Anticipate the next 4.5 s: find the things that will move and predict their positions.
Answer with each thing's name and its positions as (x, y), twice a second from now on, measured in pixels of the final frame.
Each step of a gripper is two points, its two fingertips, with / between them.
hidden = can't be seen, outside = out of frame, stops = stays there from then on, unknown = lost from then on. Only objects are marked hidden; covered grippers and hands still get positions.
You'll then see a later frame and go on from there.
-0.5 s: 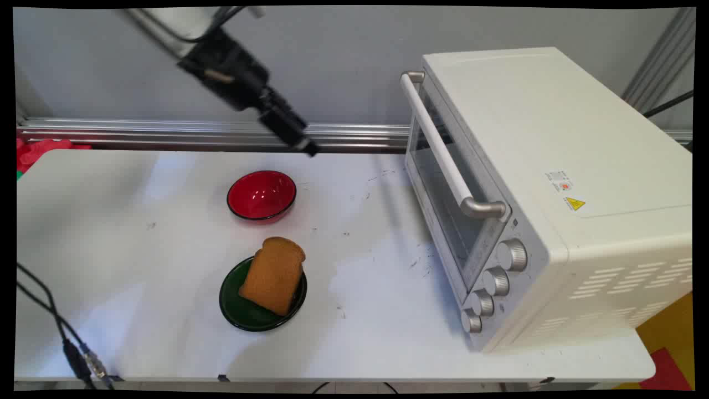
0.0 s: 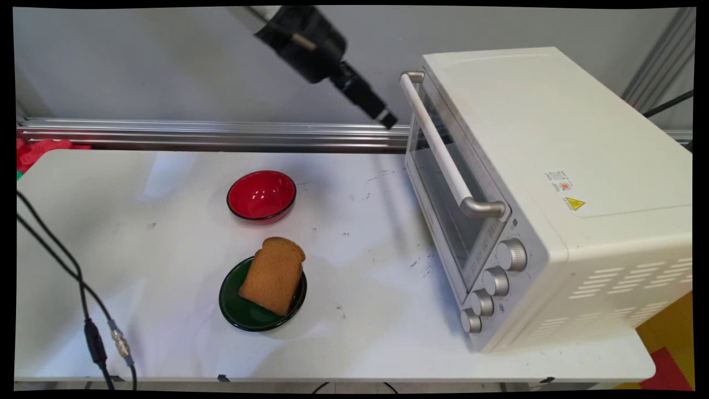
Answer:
glass oven door with white handle: (449, 175) (449, 175) (449, 175) (449, 175) (449, 175) (449, 175) (448, 175) (437, 179) (415, 188) (399, 196)
black robot gripper: (390, 126)/(394, 121) (406, 126)/(411, 121) (422, 126)/(428, 121) (435, 125)/(441, 120) (435, 121)/(440, 116) (444, 127)/(450, 122) (444, 141)/(450, 137) (427, 147)/(434, 142) (387, 162)/(394, 157) (359, 173)/(367, 168)

